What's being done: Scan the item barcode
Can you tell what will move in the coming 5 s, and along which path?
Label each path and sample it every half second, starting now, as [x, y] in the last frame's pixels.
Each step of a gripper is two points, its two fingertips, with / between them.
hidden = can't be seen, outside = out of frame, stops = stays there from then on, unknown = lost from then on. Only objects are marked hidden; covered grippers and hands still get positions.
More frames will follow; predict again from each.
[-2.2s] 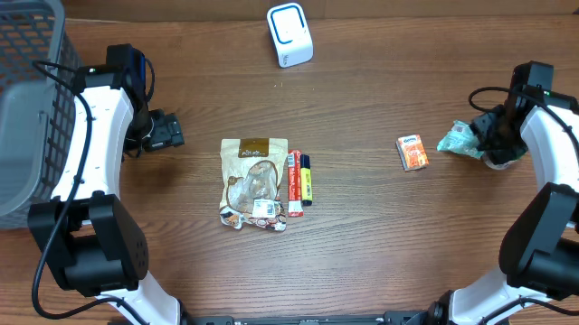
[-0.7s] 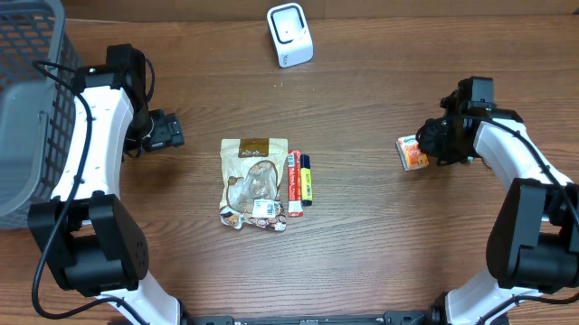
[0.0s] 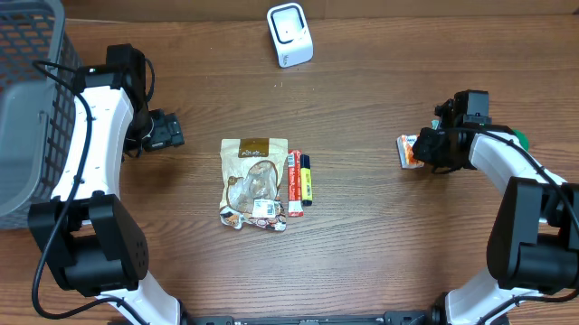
small orange tissue pack: [412, 152] [401, 138] [390, 152] [384, 162] [387, 164] [392, 165] [396, 166] stops
robot's right gripper: [418, 152]/[418, 152] [406, 137]/[406, 137] [384, 159]/[384, 159] [387, 167]/[387, 167] [382, 170]/[387, 169] [371, 171]/[390, 168] [368, 146]/[386, 144] [378, 164]/[381, 164] [379, 166]/[383, 166] [387, 166]/[391, 166] [386, 170]/[389, 171]

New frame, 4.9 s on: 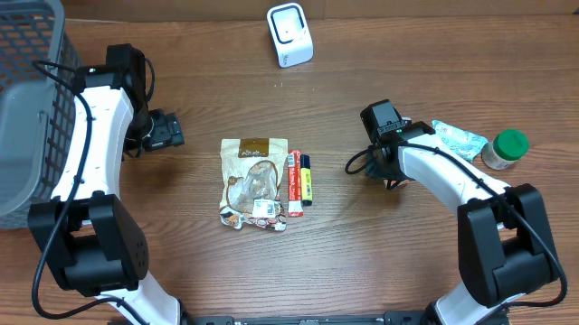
small orange tissue pack: [396, 170] [394, 170] hidden [402, 166] [402, 166] [402, 166] [400, 161] [384, 162] [387, 172] stops
robot's right gripper: [388, 170]/[391, 170] [380, 172]/[383, 172] [372, 178]/[376, 179] [373, 165]/[381, 165] [415, 142]/[425, 143] [406, 160]/[416, 160] [405, 167]/[405, 167] [391, 155]/[391, 155] [392, 175]/[392, 175] [391, 176]/[395, 175] [387, 179]/[395, 177]

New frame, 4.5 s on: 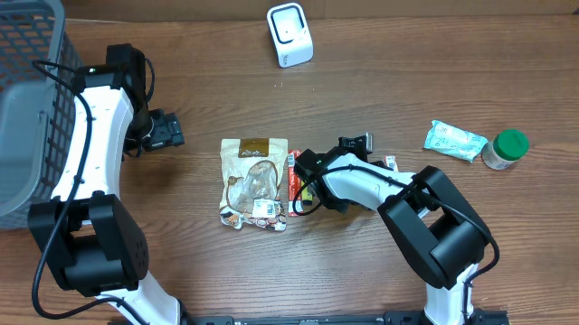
small orange tissue pack: [387, 172] [387, 172] [386, 173] [386, 173] [386, 174] [382, 174] [378, 172] [378, 172] [378, 172] [367, 172] [357, 172]
robot's right gripper: [391, 176]/[395, 175] [387, 179]/[395, 177] [377, 179]/[385, 177] [358, 180]/[367, 179] [358, 149]/[395, 150] [367, 172]/[397, 175] [365, 178]/[388, 180] [362, 178]/[389, 180] [364, 140]/[397, 142] [406, 166]/[406, 166] [352, 173]/[361, 175]

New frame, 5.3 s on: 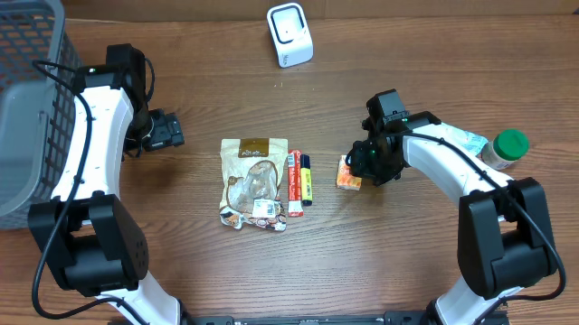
small orange tissue pack: [350, 172] [350, 126] [350, 79] [350, 32] [326, 23] [302, 13] [301, 11] [304, 11] [303, 19] [303, 21] [318, 30]
robot's right gripper: [352, 173]/[363, 175] [354, 174]/[355, 174] [356, 145]/[356, 145] [356, 31]/[356, 31] [325, 7]/[325, 7] [308, 18]/[308, 18] [306, 13]/[306, 13] [301, 8]/[301, 8] [299, 35]/[299, 35] [304, 16]/[304, 15] [304, 24]/[304, 24]

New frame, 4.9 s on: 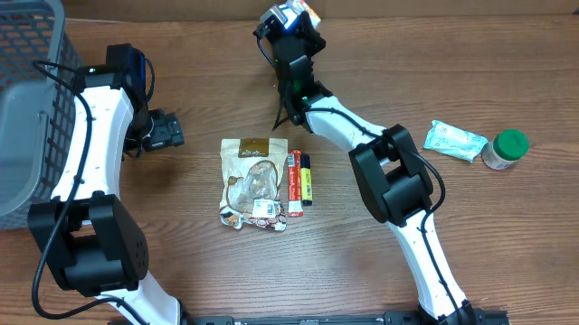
small orange tissue pack: [306, 16] [366, 85] [405, 130] [411, 140] [417, 150] [420, 154] stops
yellow highlighter with dark cap: [306, 180] [306, 180] [306, 180] [306, 180] [306, 180] [306, 180] [306, 180] [317, 179] [329, 178] stops
robot's right gripper: [306, 18]/[306, 18] [341, 46]/[341, 46] [428, 118]/[464, 126] [383, 119]/[419, 135] [312, 166]/[338, 168] [297, 183]/[318, 181] [302, 179]/[319, 178] [306, 185]/[319, 185] [323, 189]/[337, 189] [316, 175]/[339, 175] [309, 166]/[331, 163]

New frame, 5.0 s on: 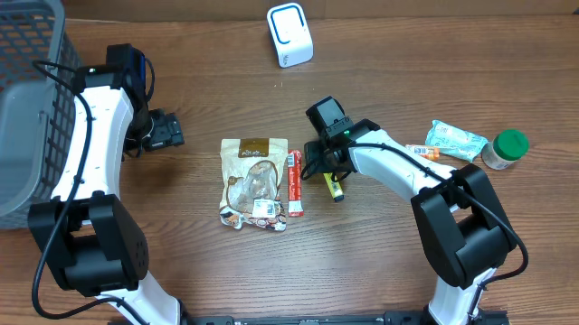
yellow highlighter with dark cap: [330, 178] [329, 181] [328, 184] [332, 172] [324, 165] [321, 163] [321, 163] [321, 163] [320, 159] [318, 160] hidden
robot's right gripper: [309, 166]/[331, 163] [313, 188]/[333, 182] [320, 200]/[323, 199] [339, 186]/[342, 186] [348, 154]/[357, 154] [333, 171]/[343, 168] [332, 174]/[342, 170] [331, 176]/[338, 173] [329, 175]/[334, 173] [326, 177]/[332, 174] [316, 182]/[320, 180]

